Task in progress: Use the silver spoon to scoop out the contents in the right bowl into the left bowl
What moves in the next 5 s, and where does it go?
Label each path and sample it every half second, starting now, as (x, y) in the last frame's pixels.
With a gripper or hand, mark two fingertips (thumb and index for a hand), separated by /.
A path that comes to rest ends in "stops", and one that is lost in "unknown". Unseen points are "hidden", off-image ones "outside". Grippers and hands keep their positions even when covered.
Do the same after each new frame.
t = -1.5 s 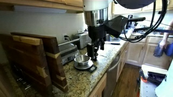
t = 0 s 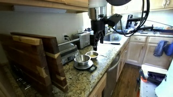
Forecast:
gripper: (101, 43)/(95, 50) (101, 44)/(96, 50) (102, 43)/(97, 48) (106, 41)/(102, 45) (105, 43)/(102, 46) (106, 43)/(103, 46) (106, 43)/(103, 47) (105, 46)/(102, 49) (105, 46)/(102, 49) (103, 47)/(100, 50) (102, 48)/(99, 52)

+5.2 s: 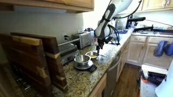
gripper: (102, 49)/(98, 52) (101, 50)/(98, 53) (100, 50)/(98, 54) (100, 51)/(97, 54) (102, 51)/(99, 54) (102, 50)/(100, 53) (101, 51)/(100, 54) (100, 51)/(100, 54) (99, 51)/(99, 54) stops

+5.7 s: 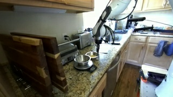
silver spoon: (99, 52) (99, 52) (100, 51) (100, 48) (99, 46) (99, 48) (100, 50) (101, 52) stops
gripper: (98, 53)/(98, 53) (98, 53)/(98, 53) (100, 53)/(100, 53) (100, 49)/(100, 49) (98, 46)/(98, 47) (100, 48)/(100, 48) (100, 51)/(100, 51) (100, 52)/(100, 52) (100, 51)/(100, 52) (99, 49)/(98, 50) (100, 49)/(98, 52)

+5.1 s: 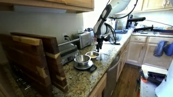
silver spoon: (101, 53) (101, 53) (101, 53) (101, 53) (101, 52) (100, 50) (102, 47) (102, 47) (102, 48) stops
human hand on the left: outside outside outside outside outside outside outside outside outside (169, 5)/(169, 1) (161, 7)/(162, 2)
gripper: (101, 49)/(98, 52) (101, 50)/(99, 53) (101, 52)/(100, 54) (100, 53)/(100, 53) (100, 53)/(100, 53) (100, 50)/(100, 50) (101, 47)/(101, 47) (102, 47)/(102, 47) (101, 48)/(101, 49) stops

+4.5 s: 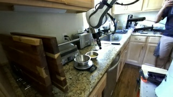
silver spoon: (102, 48) (102, 48) (101, 48) (100, 48) (99, 48) (98, 49) (97, 50) (96, 50) (96, 51) (96, 52) (95, 53)
human hand on the left: (170, 5)/(170, 1) (162, 7)/(163, 2) (157, 9)/(157, 5) (149, 12)/(149, 8) (143, 13)/(143, 10) (142, 13)/(141, 10) (141, 13)/(141, 9) (138, 13)/(138, 9) (135, 12)/(135, 9) stops
human hand on the right: outside (171, 6)/(172, 1) (166, 9)/(168, 3) (158, 11)/(159, 6) (151, 13)/(153, 8) (150, 13)/(151, 8) (149, 13)/(150, 8) (146, 13)/(147, 7) (143, 12)/(144, 7) stops
gripper: (100, 48)/(100, 49) (100, 49)/(100, 49) (100, 49)/(100, 49) (99, 48)/(99, 49) (99, 48)/(99, 48) (99, 50)/(99, 50) (96, 50)/(97, 50) (96, 51)/(96, 51) (95, 52)/(96, 52) (96, 53)/(96, 53) (95, 53)/(95, 54)

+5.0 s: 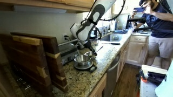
silver spoon: (95, 53) (95, 53) (95, 53) (94, 53) (94, 53) (95, 53) (94, 50) (93, 49) (91, 49) (89, 50) (88, 50)
spoonful of yellow grains: (90, 57) (90, 57) (90, 56) (89, 56) (88, 56) (88, 55) (87, 52) (85, 52) (84, 53) (83, 54) (82, 56)
human hand on the left: (135, 12)/(135, 9) (136, 12)/(135, 8) (136, 12)/(135, 8) (136, 12)/(136, 8) (146, 12)/(148, 9) outside outside outside outside outside outside
human hand on the right: (144, 12)/(145, 7) (144, 12)/(145, 7) (144, 12)/(145, 7) (144, 12)/(146, 6) (156, 11)/(157, 6) (167, 13)/(170, 10) outside outside outside outside outside
gripper: (95, 53)/(95, 54) (95, 54)/(95, 54) (95, 54)/(95, 54) (94, 54)/(94, 54) (94, 54)/(94, 54) (95, 53)/(95, 53) (94, 50)/(94, 50) (92, 48)/(92, 48) (90, 48)/(91, 48) (89, 50)/(90, 50) (87, 50)/(88, 51)

